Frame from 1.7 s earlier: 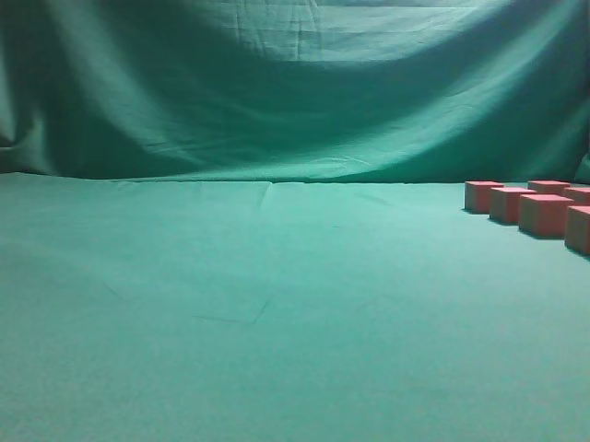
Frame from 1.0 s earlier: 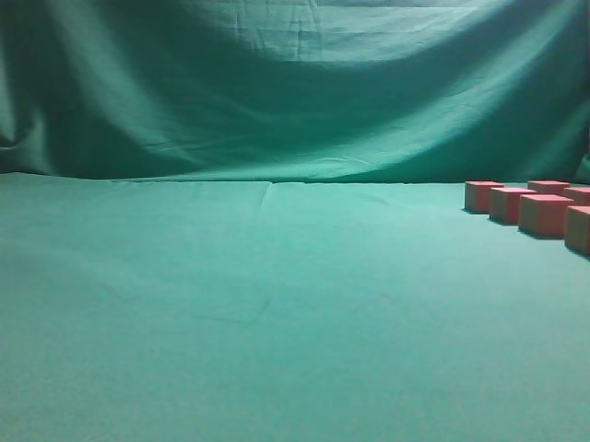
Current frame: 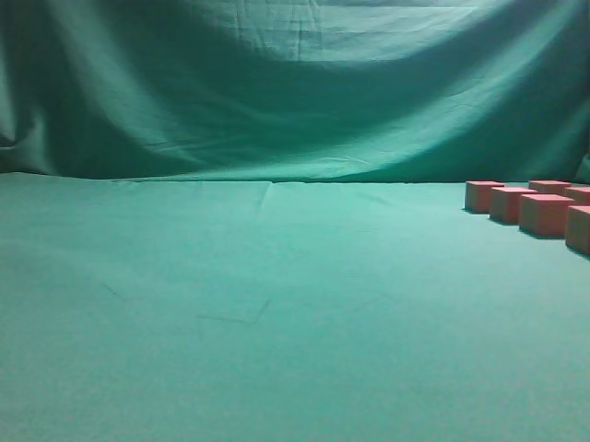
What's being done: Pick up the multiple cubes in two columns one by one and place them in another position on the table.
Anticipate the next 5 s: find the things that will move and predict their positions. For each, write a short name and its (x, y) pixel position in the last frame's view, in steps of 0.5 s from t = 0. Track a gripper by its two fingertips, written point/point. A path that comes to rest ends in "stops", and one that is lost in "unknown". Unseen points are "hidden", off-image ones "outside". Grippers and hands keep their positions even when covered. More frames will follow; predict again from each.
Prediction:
pink cube: hidden hidden hidden hidden hidden hidden hidden hidden (425, 66) (366, 155) (354, 193)
black robot gripper: outside outside outside outside outside outside outside outside (399, 82)/(441, 81) (346, 169)/(380, 166) (337, 208)/(368, 202)

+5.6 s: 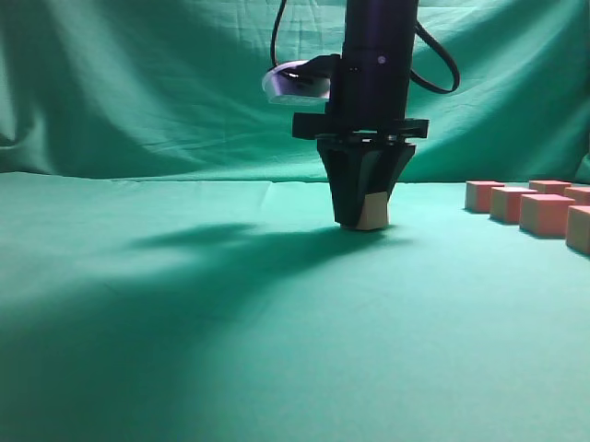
pink cube: hidden hidden hidden hidden hidden hidden hidden (536, 88) (402, 85) (293, 128) (293, 164)
black robot gripper: (348, 226)/(378, 219) (320, 195)/(376, 186) outside outside outside outside outside (510, 111)/(556, 108) (379, 104)/(419, 101) (277, 146)/(305, 141) (282, 182)/(302, 176)

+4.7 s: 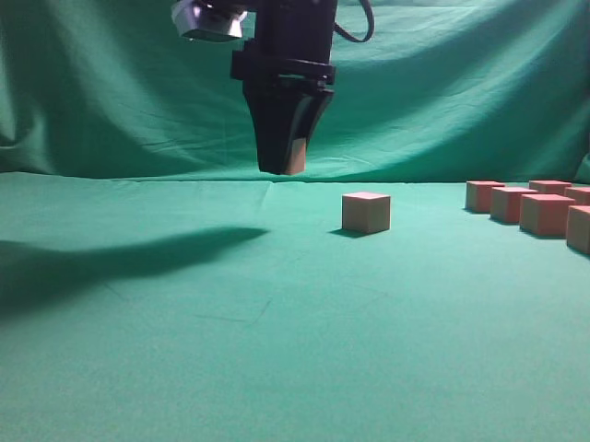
pink cube: (285, 156) (297, 168) (304, 182) (308, 196) (308, 201) (306, 206) stops
black robot gripper: (271, 173)/(295, 168) (288, 187)/(305, 181) (297, 200)/(312, 194) (300, 214)/(316, 207) (300, 218)/(316, 211) (286, 223)/(324, 206) (288, 157)/(335, 143) (399, 135)/(432, 126) (531, 125)/(545, 120) (579, 147)/(588, 143) (572, 189)/(588, 186)

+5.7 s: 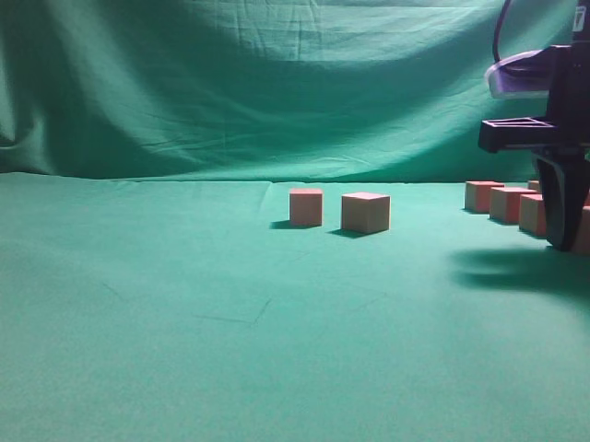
pink cube: (588, 230) (459, 125) (334, 68) (249, 152) (244, 190) (247, 208) stops
black robot gripper: (561, 250)/(588, 247) (430, 144)/(472, 136) (306, 86)/(356, 77) (223, 169)/(267, 166) (219, 207)/(262, 203) (221, 226)/(266, 220) (208, 226)/(270, 218) (202, 224)/(265, 215) (194, 186)/(253, 178) outside outside

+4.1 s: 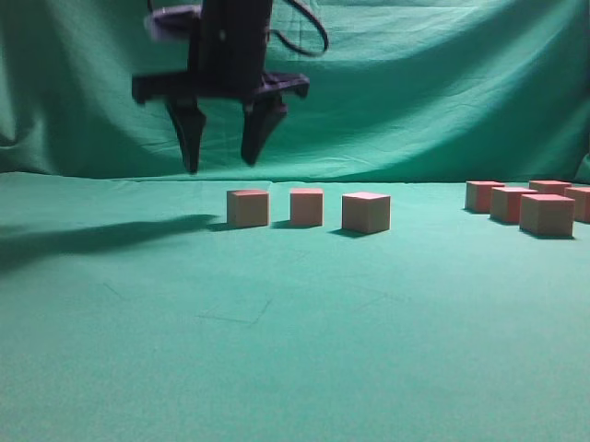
pink cube: hidden hidden hidden hidden hidden hidden hidden hidden (446, 74) (302, 86) (242, 141)
black robot gripper: (192, 173)/(249, 166) outside outside outside outside outside outside outside (408, 92)/(466, 90) (265, 104)/(323, 106) (211, 161)/(264, 167)

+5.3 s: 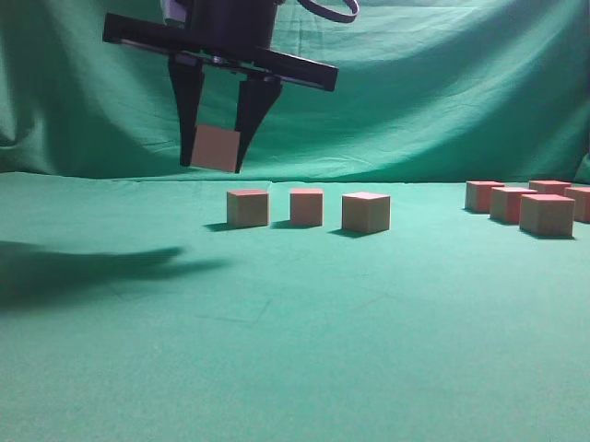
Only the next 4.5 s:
pink cube: (215, 148) (204, 176) (214, 196) (207, 207) (207, 212) (206, 216) stops
black robot gripper: (185, 166)/(236, 173) (177, 193)/(227, 198) (188, 212)/(237, 215) (182, 221)/(230, 225) (165, 196)/(234, 203) (148, 172)/(238, 181) (131, 147)/(242, 159) outside outside (549, 143)/(588, 138)

